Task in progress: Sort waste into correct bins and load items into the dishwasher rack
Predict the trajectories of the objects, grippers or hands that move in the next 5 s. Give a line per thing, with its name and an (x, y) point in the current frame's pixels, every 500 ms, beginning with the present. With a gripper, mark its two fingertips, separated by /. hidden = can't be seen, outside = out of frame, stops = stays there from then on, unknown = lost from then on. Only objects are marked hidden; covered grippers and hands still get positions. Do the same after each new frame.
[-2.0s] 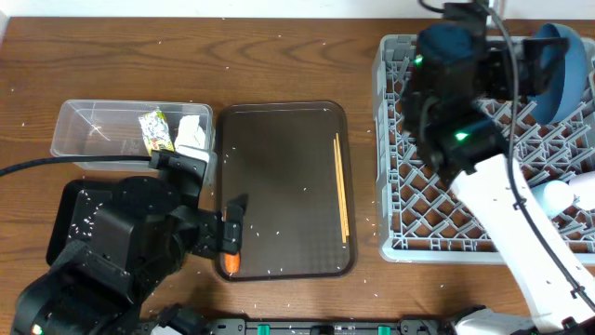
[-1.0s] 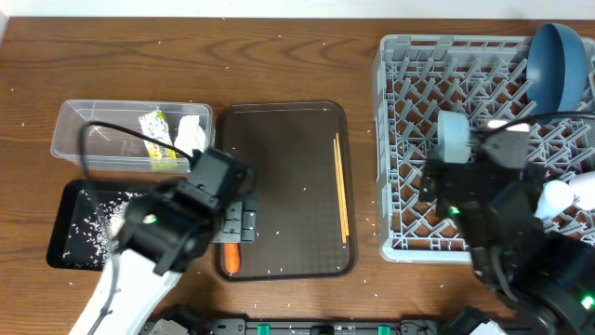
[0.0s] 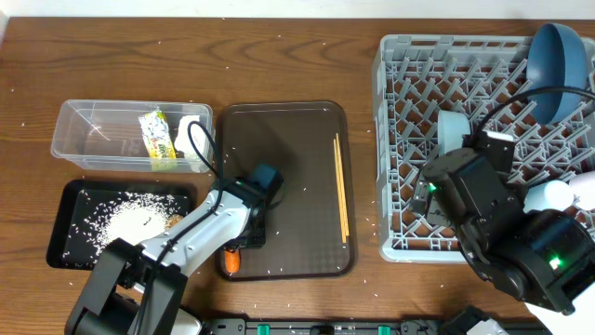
orange carrot: (231, 243) (226, 242) (179, 225) (132, 239) (137, 241) stops
wooden chopstick: (339, 191) (339, 191) (339, 191) (339, 191) (339, 191) (339, 191) (339, 191) (335, 191) (330, 191) (325, 191) (324, 191)
wooden chopstick: (342, 184) (342, 184) (342, 184) (342, 184) (342, 184) (342, 184) (342, 184) (339, 184) (335, 184) (331, 183) (330, 183)
left gripper: (247, 236)/(218, 236) (233, 234)/(218, 235) (184, 218)/(171, 228) (135, 227)/(125, 247) (146, 218)/(125, 255) (177, 196)/(159, 237) (184, 196)/(171, 236) stops
right gripper: (426, 177)/(488, 186) (433, 175)/(493, 186) (444, 173)/(502, 186) (437, 172)/(493, 185) (398, 164)/(446, 178) (342, 170)/(374, 175) (326, 185)/(350, 185) (324, 188)/(344, 188) (321, 188)/(340, 188) (319, 188)/(336, 188) (316, 189)/(331, 188)

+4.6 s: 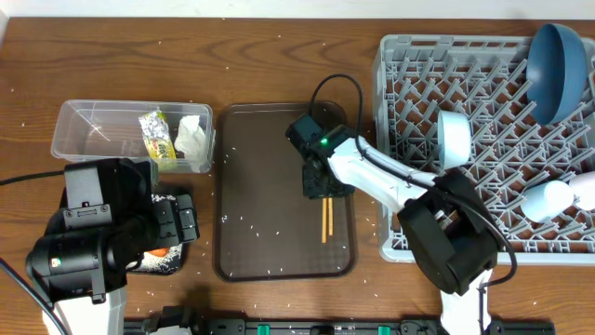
wooden chopstick: (324, 191) (324, 191) (324, 191) (319, 191) (315, 191) (353, 159) (489, 134) (471, 130) (411, 148) (399, 167) (399, 167)
right gripper: (319, 188)/(335, 188) (315, 189)/(330, 188) (311, 190)/(326, 189) (310, 191)/(323, 190) (311, 190)/(318, 189) (350, 162)/(357, 161) (484, 144)/(492, 145) (468, 137)/(475, 137) (407, 148)/(415, 148) (388, 153)/(405, 153) (329, 177)/(349, 175)

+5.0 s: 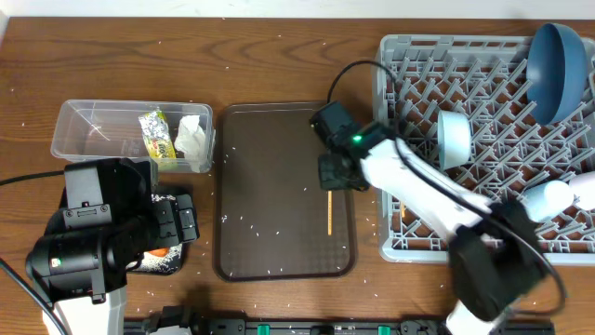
wooden chopstick: (330, 183) (331, 184) (332, 186) (352, 173) (395, 147) (398, 140) stops
right gripper: (329, 177)/(349, 175) (329, 179)/(343, 178) (329, 181)/(338, 180) (348, 171)/(355, 169) (390, 144)/(400, 143) (398, 143)/(420, 144) (416, 181)/(456, 184) (462, 183)/(524, 184) (457, 186)/(522, 184) (438, 192)/(500, 187) (423, 197)/(482, 189)

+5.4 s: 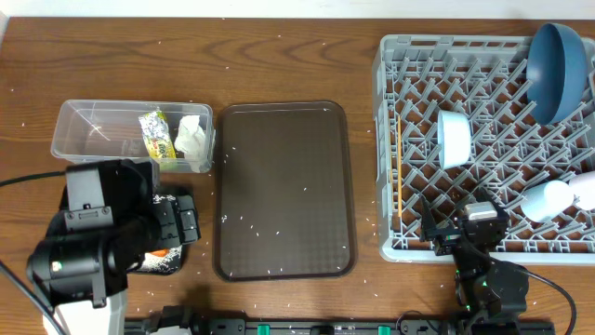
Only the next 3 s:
left gripper: (185, 198)/(171, 237) (201, 198)/(121, 200) (208, 196)/(147, 194) (215, 193)/(160, 191) (219, 191)/(167, 189) stops

